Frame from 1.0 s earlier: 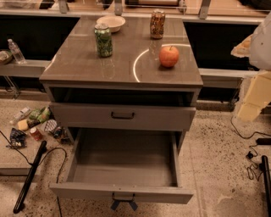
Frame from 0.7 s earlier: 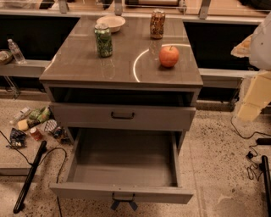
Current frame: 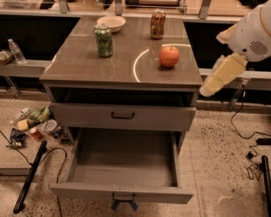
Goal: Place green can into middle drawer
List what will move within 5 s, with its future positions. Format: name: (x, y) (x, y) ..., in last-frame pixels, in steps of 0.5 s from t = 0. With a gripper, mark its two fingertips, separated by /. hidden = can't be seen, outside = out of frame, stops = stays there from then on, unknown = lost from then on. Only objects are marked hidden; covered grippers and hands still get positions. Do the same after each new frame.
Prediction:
green can: (104, 41) (104, 41) (104, 41) (104, 41) (104, 41) (104, 41) (104, 41) (103, 41) (102, 41) (114, 47) (121, 64)
robot gripper: (202, 93)/(217, 38) (167, 70)/(191, 23) (141, 54)/(173, 12) (137, 54)/(169, 15) (124, 54)/(156, 24) (107, 50)/(135, 26) (90, 47)/(116, 25) (81, 43)/(101, 26) (88, 37)/(96, 30) (99, 42)/(108, 35) (107, 59)/(117, 50)

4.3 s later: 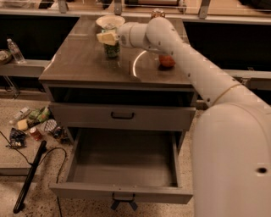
green can: (111, 41) (119, 58) (126, 75) (131, 92) (129, 109) (128, 128) (127, 153) (125, 152) (119, 149) (115, 149) (114, 152)
robot gripper: (97, 37)/(105, 30) (104, 54)/(114, 45) (112, 70)/(123, 60) (116, 87)/(129, 75) (114, 105)/(127, 92) (113, 126)/(126, 111) (114, 153)/(127, 136) (112, 153)/(124, 136) (108, 153)/(116, 135) (107, 156)/(110, 138) (107, 159)/(109, 142)

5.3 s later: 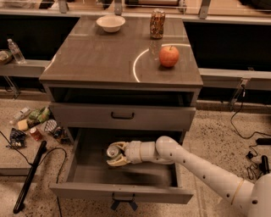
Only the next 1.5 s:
green can: (114, 154) (117, 158) (120, 161) (122, 164)
robot gripper: (107, 162)/(110, 145) (109, 167)/(117, 143) (110, 171)/(124, 141) (111, 174)/(129, 140)

